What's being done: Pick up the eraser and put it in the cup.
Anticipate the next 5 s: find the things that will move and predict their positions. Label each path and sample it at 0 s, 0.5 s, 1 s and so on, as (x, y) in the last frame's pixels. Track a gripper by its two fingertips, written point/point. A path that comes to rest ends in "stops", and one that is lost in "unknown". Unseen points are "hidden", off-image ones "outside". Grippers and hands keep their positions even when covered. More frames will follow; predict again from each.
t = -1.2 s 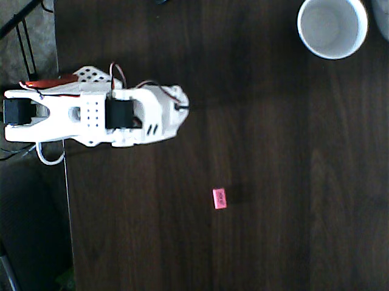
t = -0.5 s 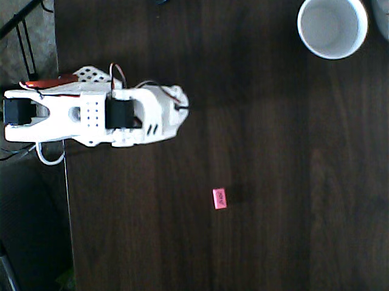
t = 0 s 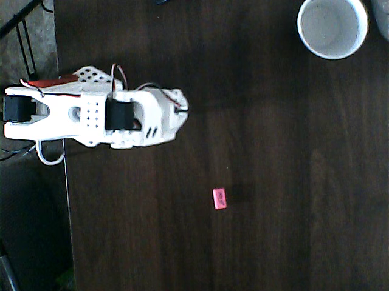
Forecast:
pink eraser: (219, 198) (219, 198) (219, 198) (219, 198) hidden (215, 199) (238, 181) (254, 109) (287, 49) (324, 37) (335, 26)
white robot gripper: (187, 114)/(187, 108) (204, 134)/(206, 128) (211, 179)/(221, 172) (211, 200)/(234, 190) (208, 205)/(234, 197) (208, 204)/(227, 199) (235, 185)/(245, 179) (256, 115)/(261, 102) (293, 57)/(295, 40) (329, 45)/(331, 28) (338, 34)/(340, 18)

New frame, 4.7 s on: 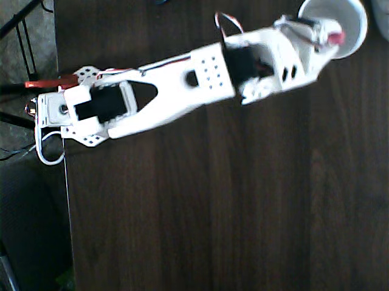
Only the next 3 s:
pink eraser: (334, 38) (336, 18) (330, 23) (324, 29) (322, 32) stops
white robot gripper: (337, 47)/(340, 30) (339, 25)/(340, 10) (294, 58)/(295, 46) (250, 91)/(250, 81) (210, 109)/(210, 102) (192, 112)/(192, 106) (188, 110)/(188, 104)

